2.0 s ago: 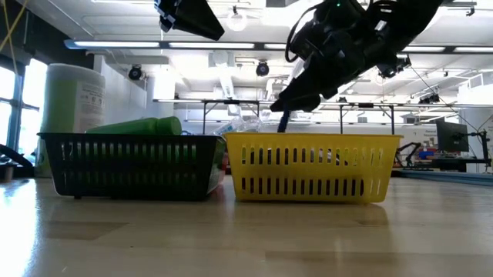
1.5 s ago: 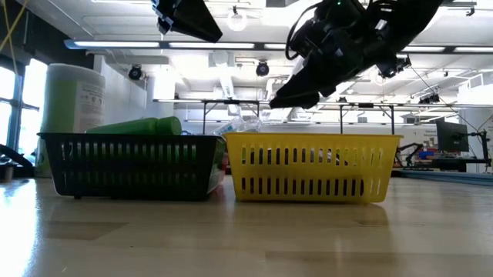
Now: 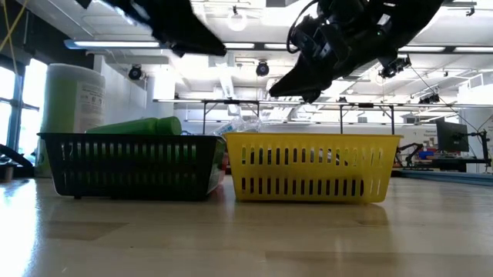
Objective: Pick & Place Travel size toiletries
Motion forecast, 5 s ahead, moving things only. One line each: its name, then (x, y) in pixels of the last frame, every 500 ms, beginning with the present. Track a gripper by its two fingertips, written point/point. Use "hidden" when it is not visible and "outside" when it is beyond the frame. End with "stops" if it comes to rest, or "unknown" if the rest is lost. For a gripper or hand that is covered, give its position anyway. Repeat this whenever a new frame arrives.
robot's left gripper: (226, 53)/(226, 48) (189, 56)/(186, 52) (152, 48)/(147, 44) (131, 44)/(125, 40) (114, 45)/(108, 40) (107, 42)/(100, 37) (98, 36)/(87, 30) (111, 65)/(101, 61) (114, 67)/(106, 63) (114, 69)/(105, 64) (112, 74)/(101, 70)
robot's right gripper: (270, 91)/(270, 91) (287, 69)/(287, 70) (293, 64)/(293, 64) stops

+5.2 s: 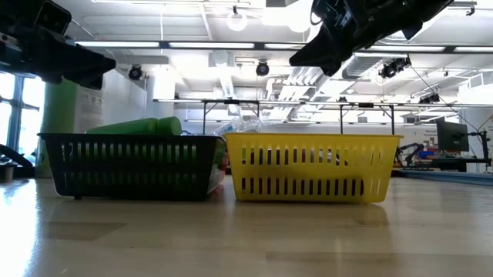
robot's right gripper: (291, 62)/(291, 62) (291, 65)/(291, 66) (305, 50)/(305, 50) (333, 41)/(332, 41) (371, 20)/(370, 21) (391, 14)/(390, 15) (403, 15)/(403, 16) (397, 31)/(397, 32) (382, 61)/(381, 61) (381, 76)/(381, 77) (381, 78)/(380, 78)

